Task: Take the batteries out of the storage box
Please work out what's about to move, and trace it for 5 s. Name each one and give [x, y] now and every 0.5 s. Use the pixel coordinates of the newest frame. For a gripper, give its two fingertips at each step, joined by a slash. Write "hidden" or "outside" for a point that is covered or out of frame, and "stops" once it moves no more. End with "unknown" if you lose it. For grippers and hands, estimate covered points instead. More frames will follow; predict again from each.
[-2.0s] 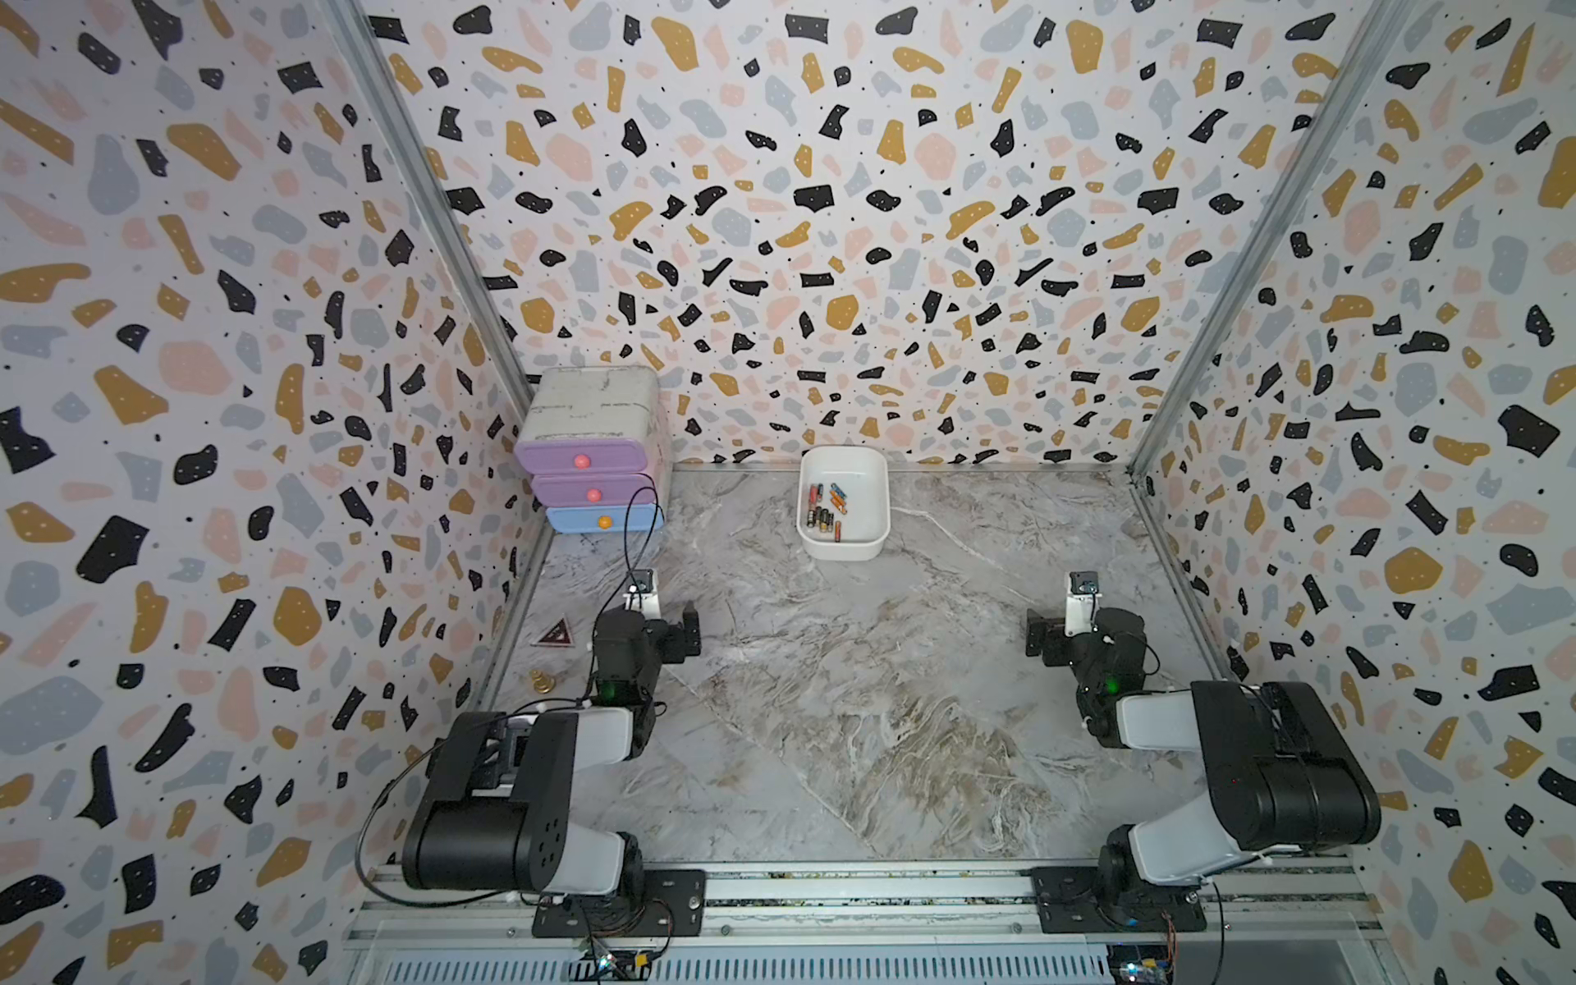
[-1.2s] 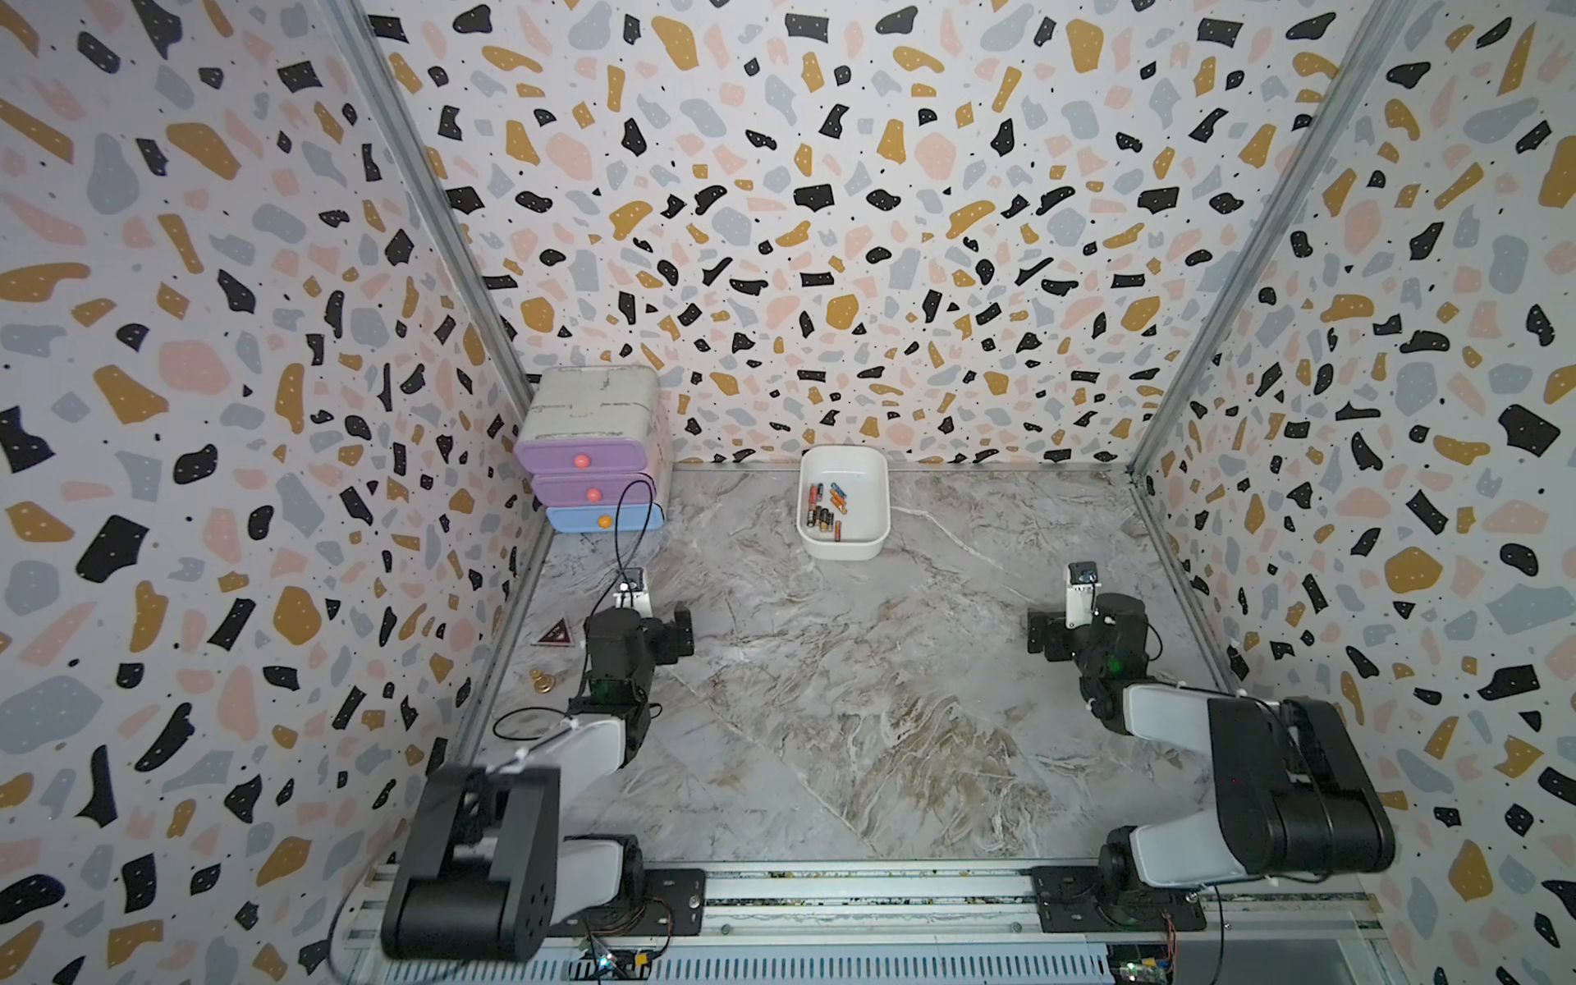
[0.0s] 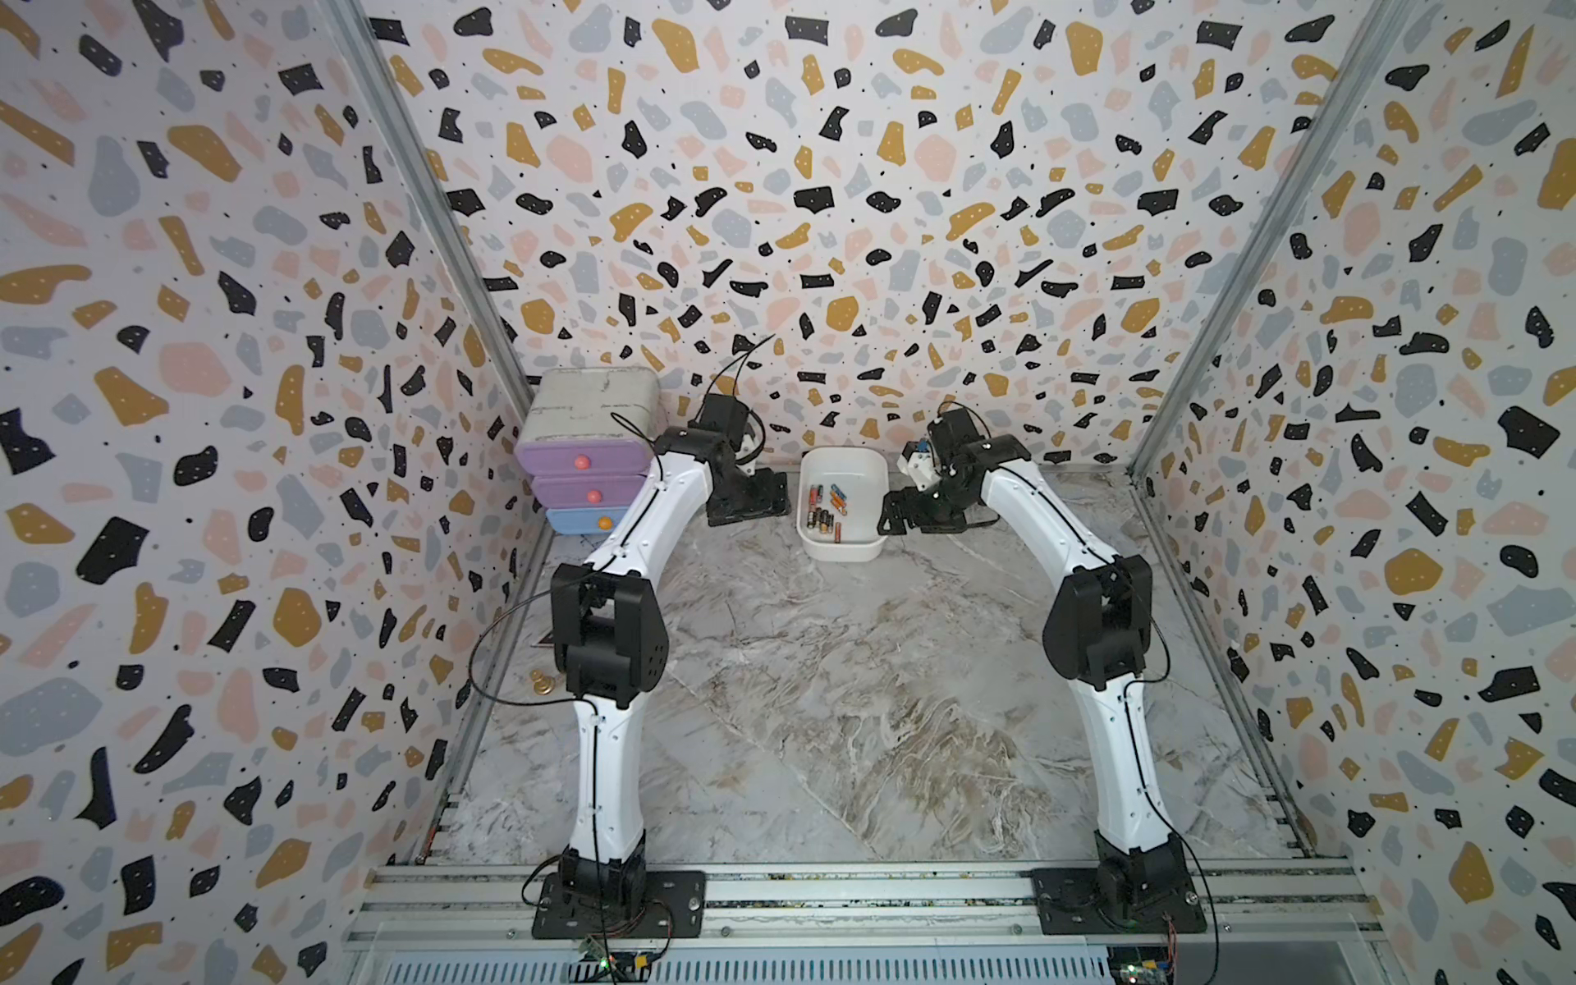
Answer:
white storage box: [842, 502] [842, 502] [844, 502] [845, 510] [858, 537] [866, 620] [862, 662] stops
orange battery: [835, 492] [835, 492] [837, 492] [833, 500] [839, 520] [841, 601] [836, 643] [835, 645] [835, 647] [835, 648] hidden
blue battery: [837, 505] [837, 505] [839, 505] [836, 511] [843, 533] [844, 616] [837, 657] stops
orange battery: [837, 512] [837, 512] [839, 512] [838, 516] [846, 540] [846, 625] [840, 666] stops
black battery: [810, 517] [810, 517] [812, 517] [815, 529] [822, 558] [823, 644] [819, 685] stops
red-orange battery: [837, 529] [837, 529] [841, 529] [842, 539] [853, 571] [859, 664] [853, 708] stops
black battery: [827, 522] [827, 522] [831, 522] [832, 534] [843, 563] [847, 652] [842, 697] stops
black battery: [820, 517] [820, 517] [824, 519] [825, 529] [834, 558] [837, 646] [832, 689] stops
robot's left gripper: [749, 516]/[795, 509] [778, 516]/[815, 508] [798, 526]/[812, 521] [811, 528]/[814, 527] [810, 552]/[813, 551] [814, 667]/[818, 666] [805, 691]/[808, 690] [792, 689]/[808, 687] [775, 664]/[804, 660] [714, 653]/[748, 644] [708, 691]/[742, 684]
robot's right gripper: [876, 530]/[919, 529] [872, 521]/[910, 520] [879, 526]/[895, 527] [884, 526]/[888, 526] [904, 553]/[909, 553] [931, 678]/[935, 678] [916, 704]/[920, 704] [904, 709]/[936, 711] [917, 691]/[957, 682] [860, 671]/[884, 658] [838, 661]/[858, 649]

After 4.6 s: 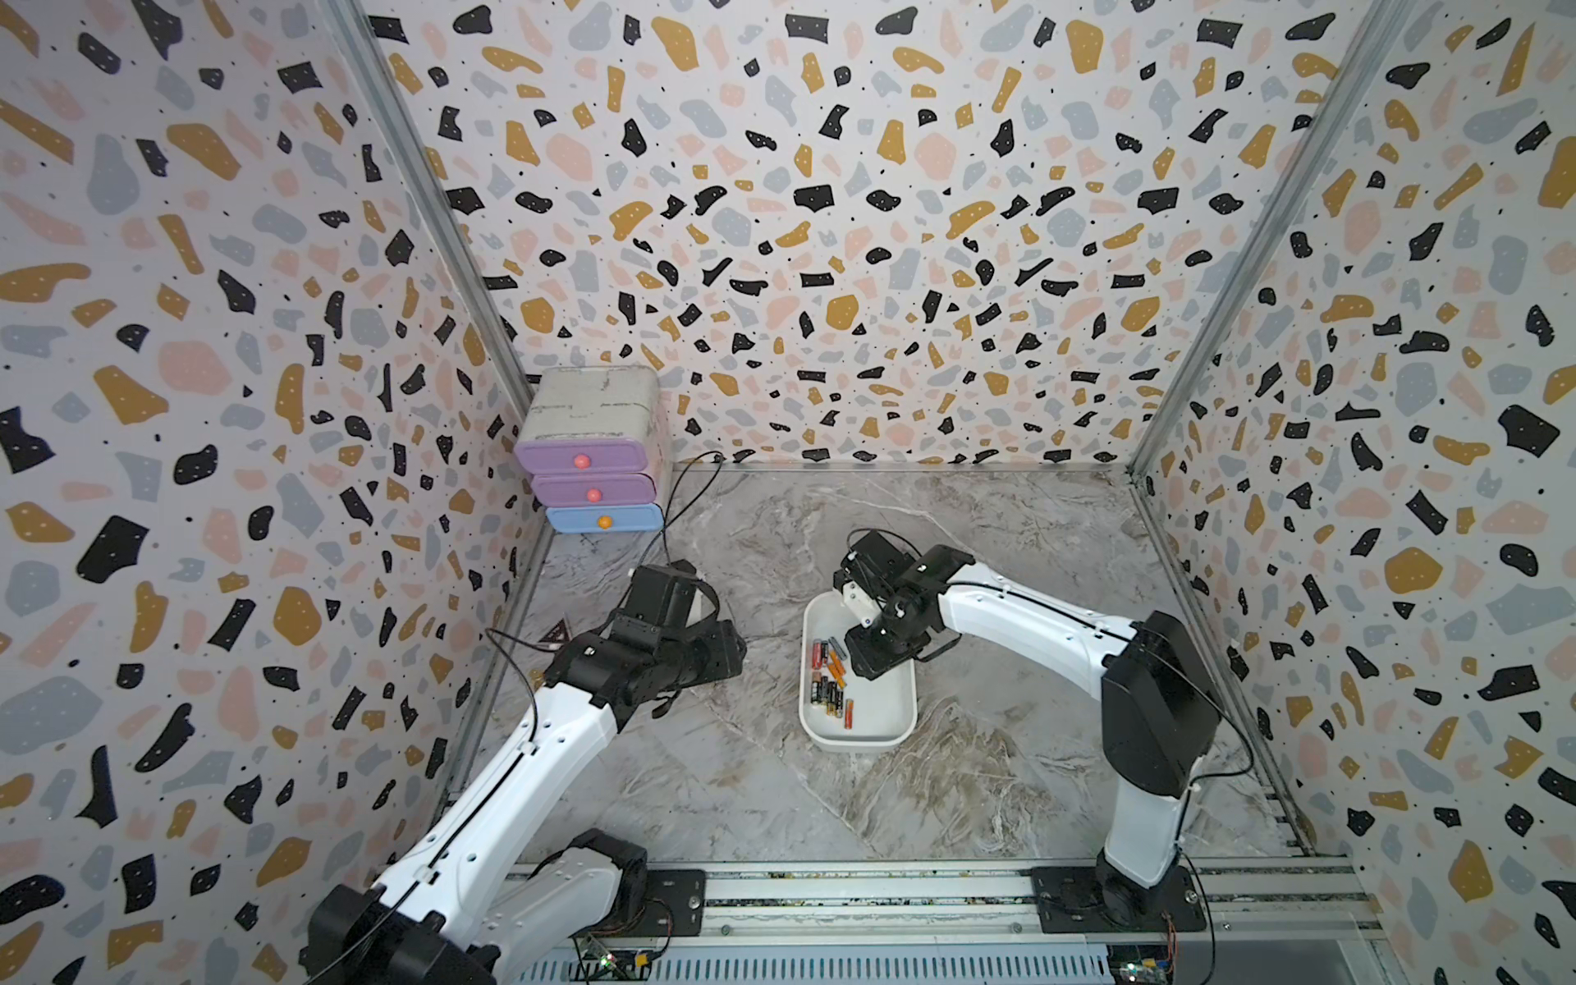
blue battery: [835, 660] [835, 660] hidden hidden hidden hidden hidden hidden [864, 640] stops
robot's left gripper: [711, 656]/[745, 648] [708, 690]/[741, 683] [708, 694]/[741, 686] [709, 695]/[743, 687] [710, 696]/[743, 688] [714, 698]/[747, 691] [714, 698]/[747, 690] [714, 696]/[747, 688] stops
robot's right gripper: [854, 673]/[877, 660] [837, 659]/[856, 646] [832, 657]/[849, 646] [832, 657]/[843, 651] [835, 656]/[846, 650] [859, 666]/[870, 660] [852, 666]/[863, 660] [855, 665]/[861, 662] [949, 641]/[956, 639] [971, 686]/[977, 685] [957, 673]/[968, 670]

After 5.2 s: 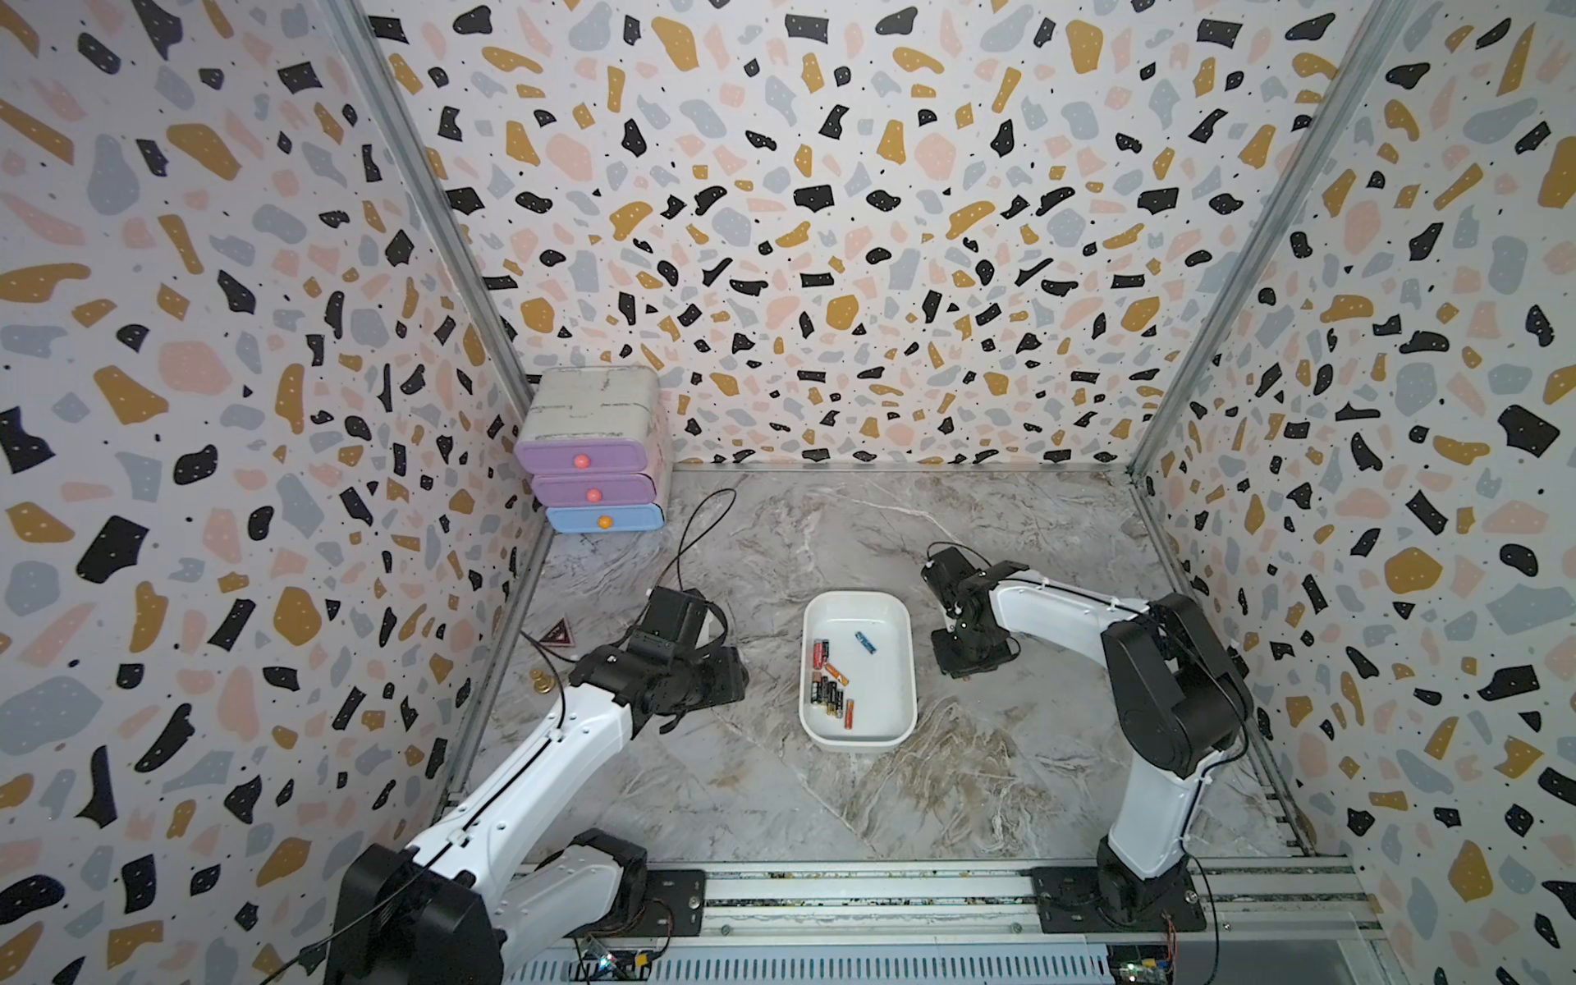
blue battery: [864, 640] [864, 640] [864, 640] hidden hidden hidden hidden hidden hidden hidden [988, 667]
robot's left gripper: [714, 686]/[747, 678] [714, 687]/[748, 679] [713, 686]/[749, 677] [717, 682]/[761, 674] [717, 680]/[763, 672] [716, 680]/[762, 673] [707, 678]/[754, 671] [718, 657]/[766, 653] [760, 671]/[807, 674] [759, 676]/[806, 678] [797, 662]/[839, 666]
robot's right gripper: [955, 672]/[970, 668] [949, 654]/[975, 648] [883, 661]/[910, 644] [860, 664]/[880, 647] [859, 660]/[879, 643] [859, 650]/[864, 646] [860, 640]/[865, 637] [948, 613]/[954, 611] [994, 681]/[1000, 680] [987, 671]/[994, 669] [981, 662]/[1005, 657]

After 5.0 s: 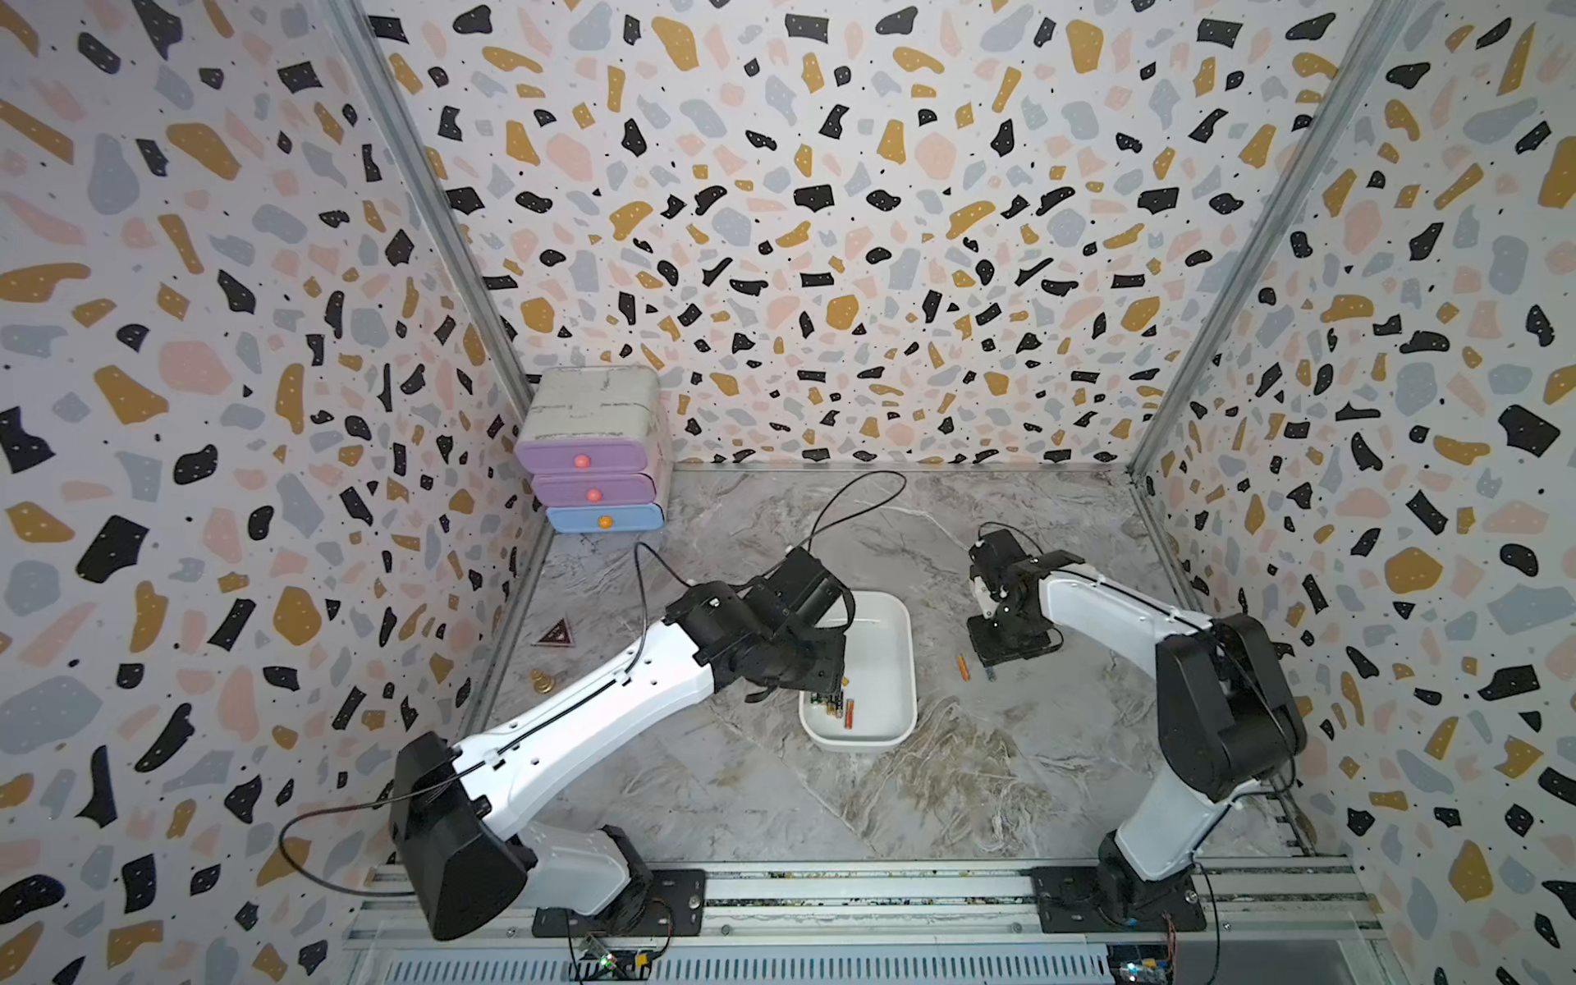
robot's left gripper: [798, 666]/[841, 669] [813, 713]/[849, 714] [828, 690]/[861, 691] [829, 676]/[853, 676] [842, 669]/[858, 670] [843, 668]/[851, 669] [846, 666]/[851, 667] [810, 594]/[817, 594] [731, 647]/[737, 647] [743, 650]/[749, 651] [726, 642]/[760, 644]
robot's right gripper: [982, 659]/[1007, 653] [1003, 684]/[1036, 677] [992, 672]/[1025, 665] stops

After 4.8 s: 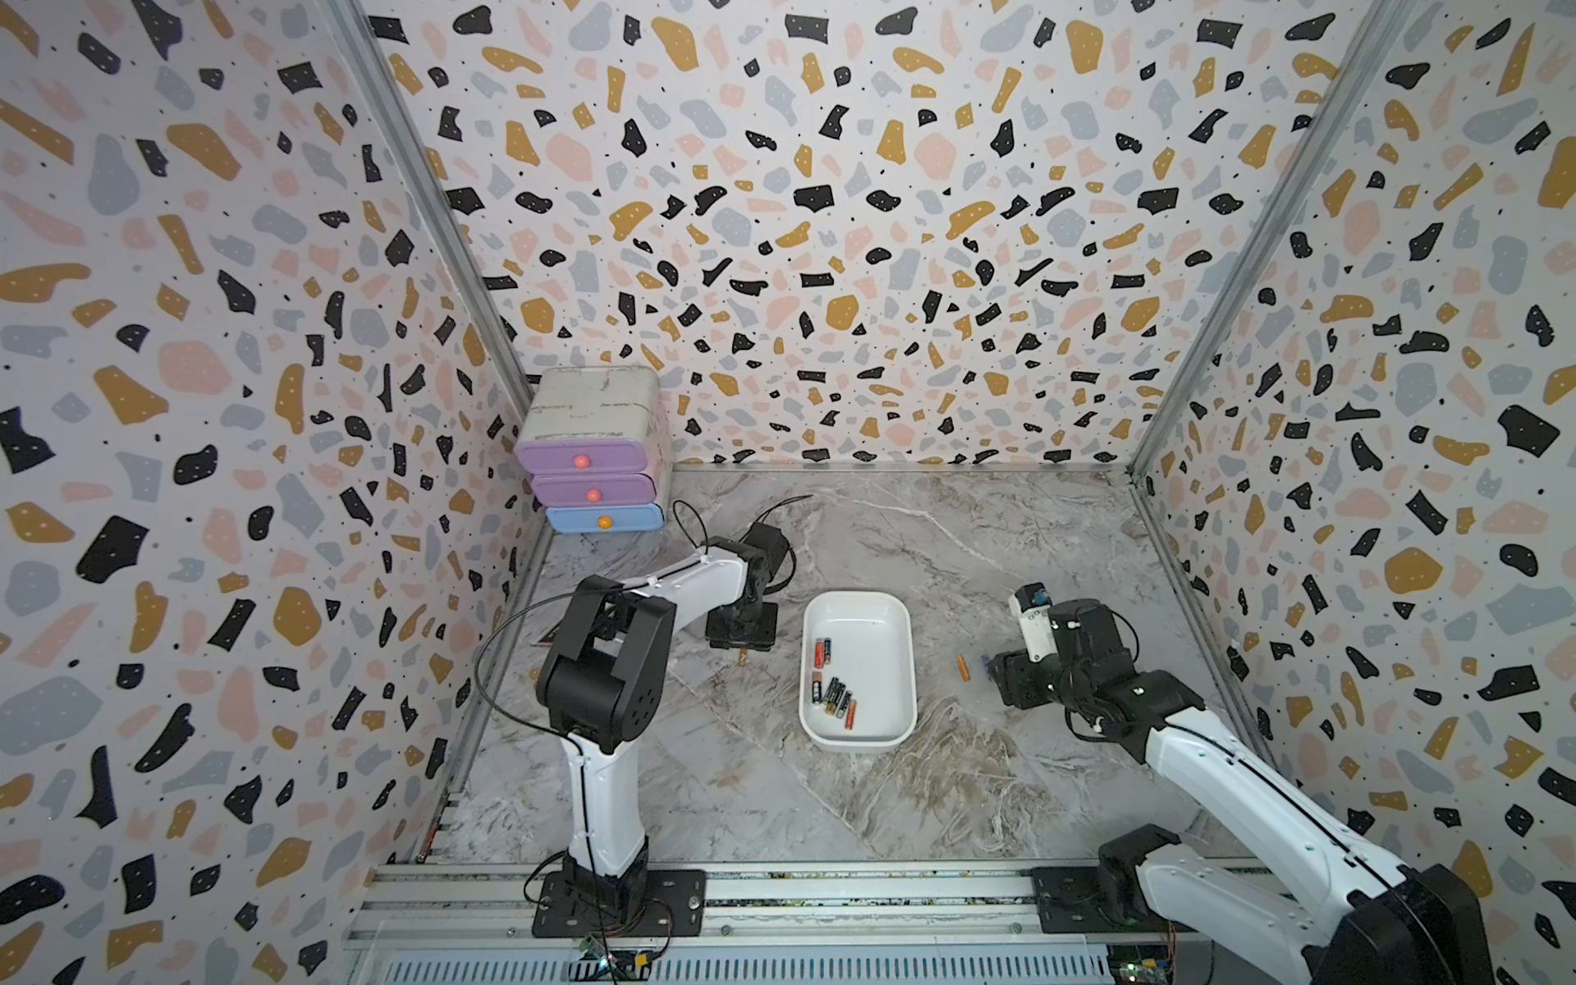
robot's left gripper: [731, 646]/[758, 648] [744, 599]/[788, 600] [828, 660]/[867, 663] [830, 687]/[854, 688] [843, 679]/[846, 680] [832, 680]/[851, 683] [836, 696]/[854, 698] [833, 694]/[852, 697] stops

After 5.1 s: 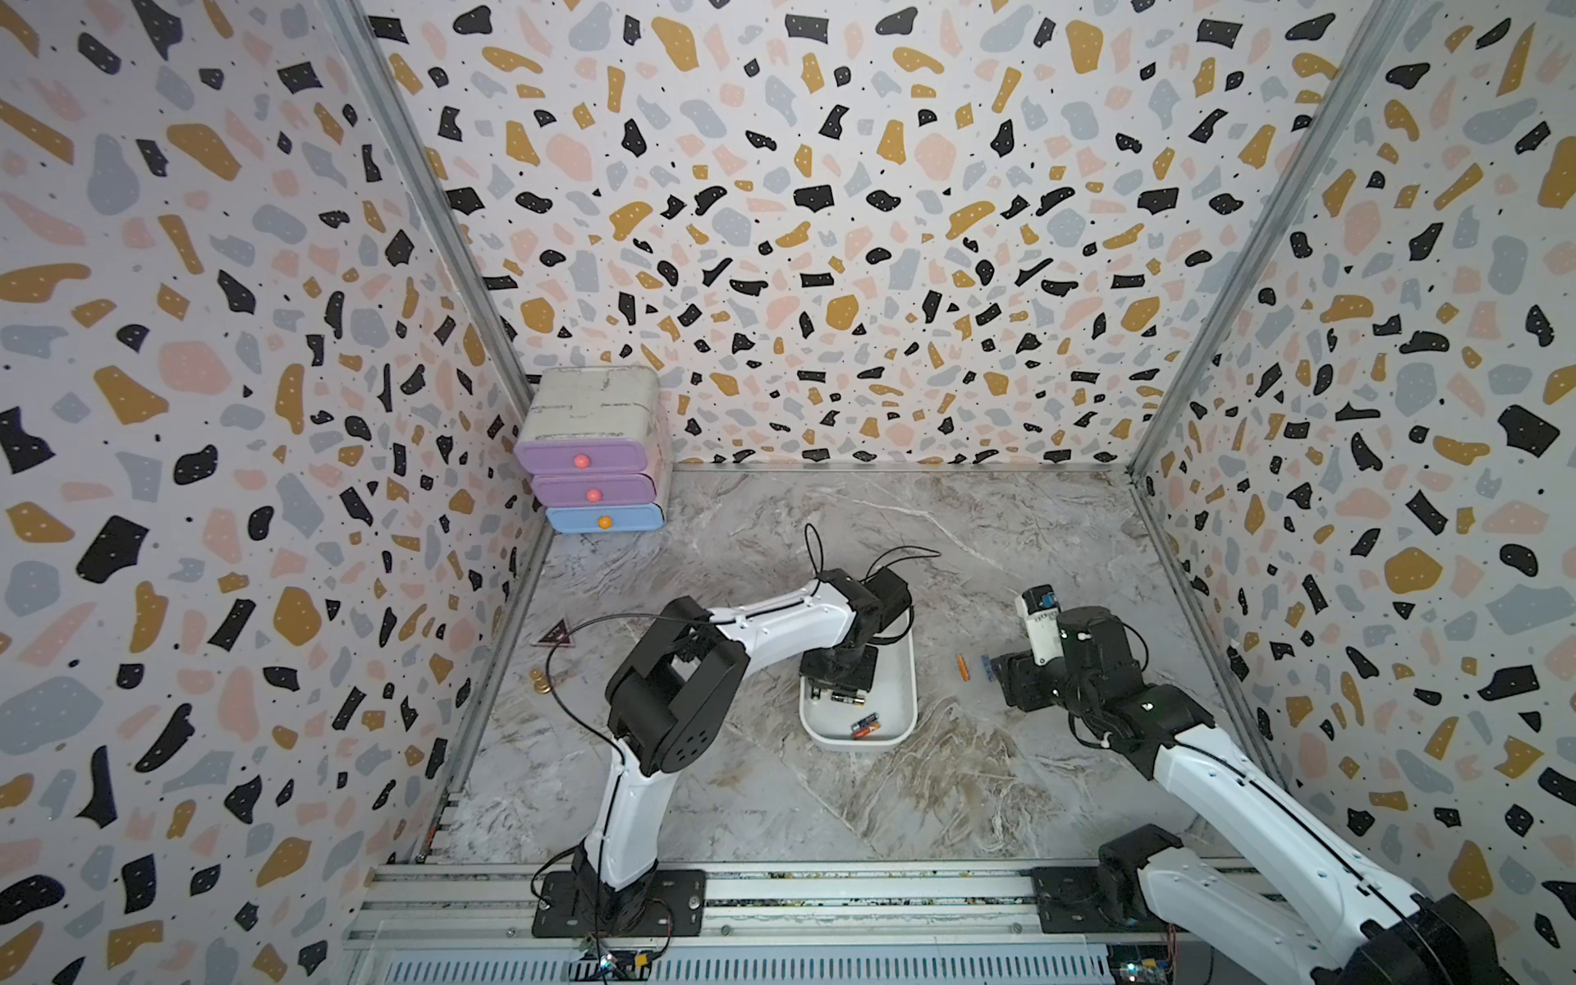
black battery: [815, 692] [816, 689] [820, 687] [829, 687] [830, 687] [832, 687] [832, 685] hidden [730, 672] stops
robot's left gripper: [829, 687]/[843, 690] [832, 697]/[849, 701] [818, 669]/[845, 676] [819, 679]/[843, 685] [826, 683]/[843, 687] [827, 681]/[842, 684] [833, 678]/[841, 679] [790, 615]/[799, 615] [731, 665]/[739, 665] [720, 667]/[728, 667] [711, 659]/[734, 658]
robot's right gripper: [993, 664]/[1032, 655] [993, 664]/[1032, 655] [992, 664]/[1031, 655] [992, 664]/[1031, 655] [992, 664]/[1031, 655] [992, 664]/[1031, 655] [991, 665]/[1030, 655] [970, 676]/[1005, 663] [918, 682]/[946, 660] [890, 698]/[914, 675] [877, 702]/[899, 681]

